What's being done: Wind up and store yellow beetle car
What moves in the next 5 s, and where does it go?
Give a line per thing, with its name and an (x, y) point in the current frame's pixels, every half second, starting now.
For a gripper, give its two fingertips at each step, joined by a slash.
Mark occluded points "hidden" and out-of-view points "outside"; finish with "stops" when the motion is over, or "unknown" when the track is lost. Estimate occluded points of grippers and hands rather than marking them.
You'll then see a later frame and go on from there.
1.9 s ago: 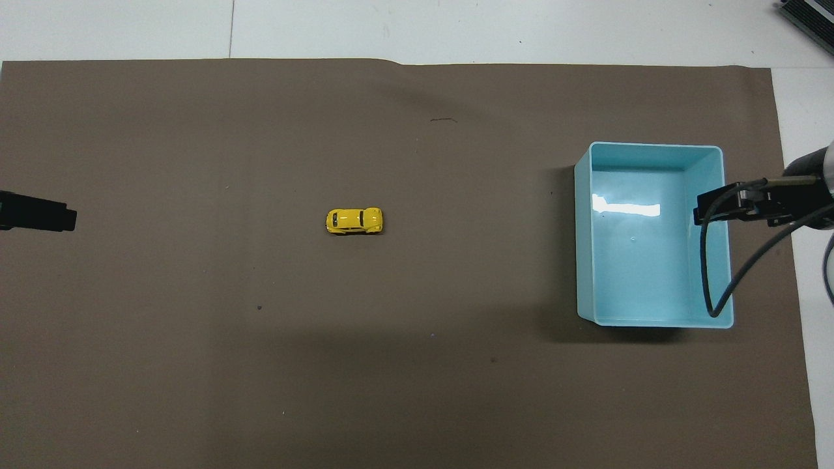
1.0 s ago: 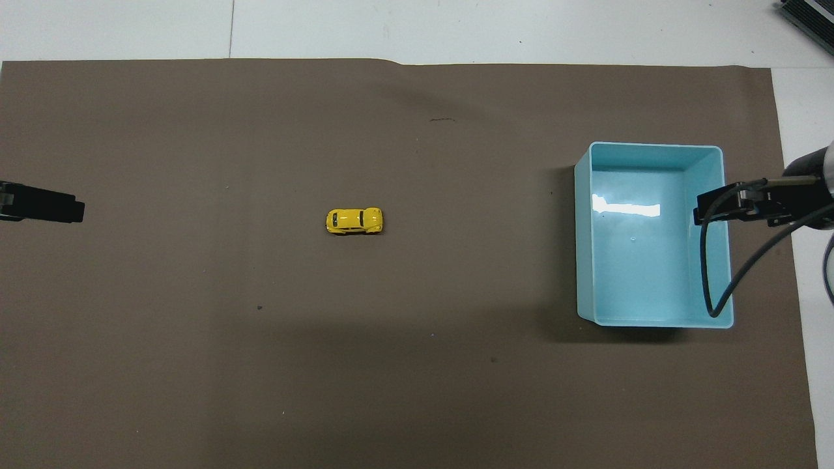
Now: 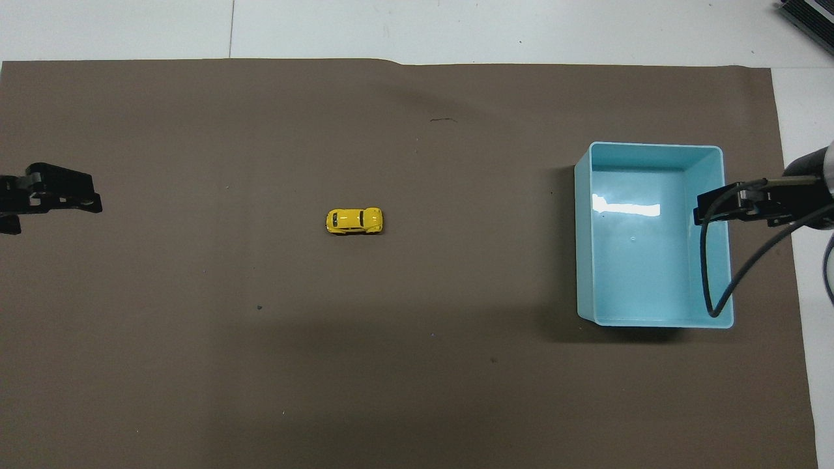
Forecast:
robot's left gripper: (91, 200)/(15, 227) (93, 190)/(31, 242) (128, 163)/(93, 229) (172, 147)/(162, 215) (231, 151)/(231, 215) (293, 169)/(296, 225) (340, 178)/(345, 228) (343, 185)/(348, 230) (344, 188)/(351, 232) (348, 199)/(353, 233) (350, 208)/(350, 228)

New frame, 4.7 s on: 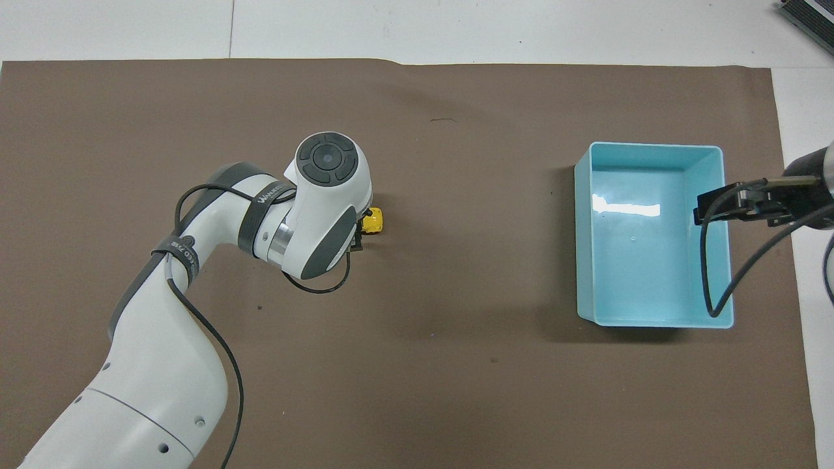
yellow beetle toy car: (354, 221) (353, 221) (330, 221) (290, 219) (273, 219) (300, 218) (433, 211) (530, 202) (548, 202) stops
robot's left gripper: (350, 207)/(351, 228) (348, 208)/(348, 228) (317, 207)/(318, 228) (272, 206)/(274, 227) (267, 206)/(269, 227) (256, 175)/(261, 221) (253, 162)/(258, 209) (246, 136)/(243, 186) (245, 123)/(222, 171) (200, 130)/(153, 163) (174, 149)/(112, 159)

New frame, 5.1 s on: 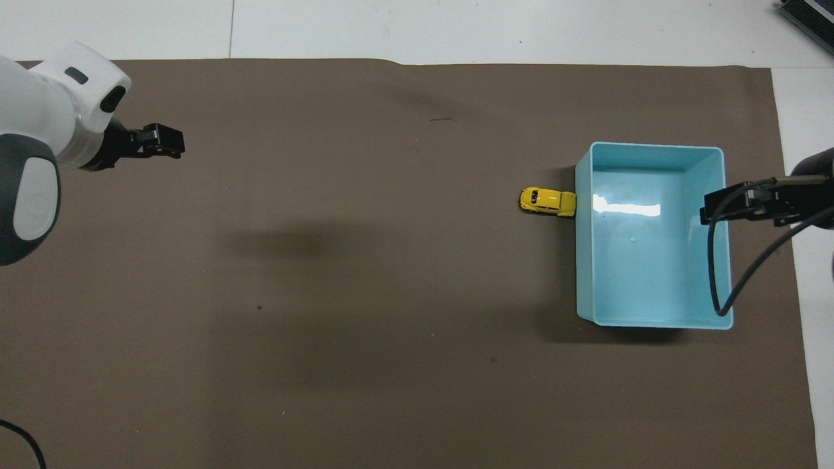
robot's left gripper: (172, 150)/(110, 159) (151, 170)/(81, 172) (119, 200)/(40, 198) (103, 209)/(21, 206) (87, 212)/(6, 208) (90, 216)/(10, 209) (88, 216)/(8, 210) (78, 217)/outside stops
robot's right gripper: (775, 218)/(705, 217) (747, 211)/(678, 215) (711, 199)/(647, 204) (665, 184)/(607, 191) (619, 190)/(565, 193) (595, 198)/(545, 181) (576, 208)/(542, 168) (563, 210)/(547, 161) (550, 211)/(548, 165) (547, 213)/(545, 170) (546, 220)/(543, 179)

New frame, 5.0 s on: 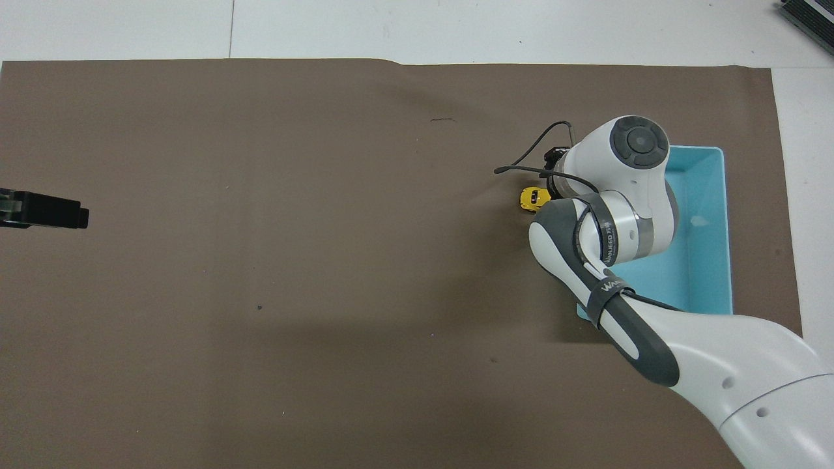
yellow beetle toy car: (549, 202) (549, 202) (546, 201) (538, 193) (540, 188) (557, 186) (571, 190) (608, 193) (671, 199) (687, 204) (692, 208)
robot's right gripper: (546, 220)/(543, 179) (546, 215)/(544, 188) (538, 212)/(536, 191) (533, 203)/(530, 180) (543, 201)/(534, 178) (561, 200)/(547, 175) (587, 200)/(568, 179) (631, 199)/(607, 183) (686, 204)/(659, 195) (707, 210)/(678, 207) (677, 225)/(651, 223)

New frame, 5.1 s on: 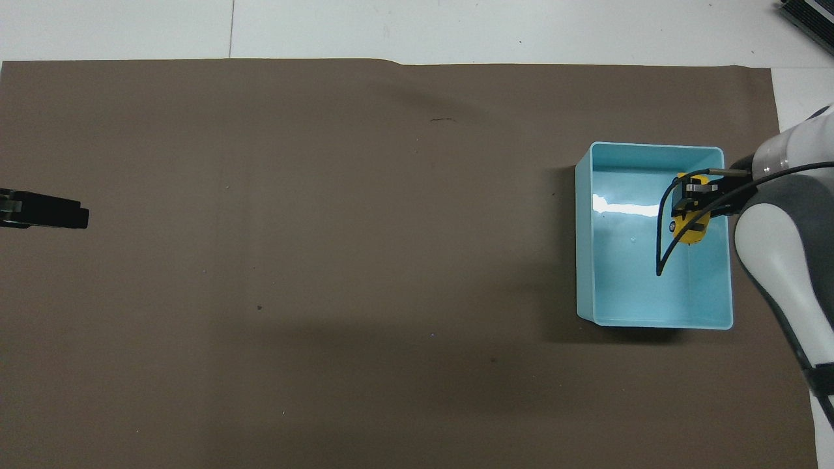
yellow beetle toy car: (692, 208) (654, 228) (644, 243) (637, 254) stops
robot's right gripper: (675, 227)/(649, 224) (658, 240)/(634, 239) (652, 251)/(629, 250) (648, 257)/(625, 256) (669, 244)/(622, 241) (684, 224)/(634, 222) (717, 213)/(661, 211) (743, 215)/(680, 213) (758, 223)/(691, 222) (761, 222)/(693, 221) (766, 220)/(697, 218)

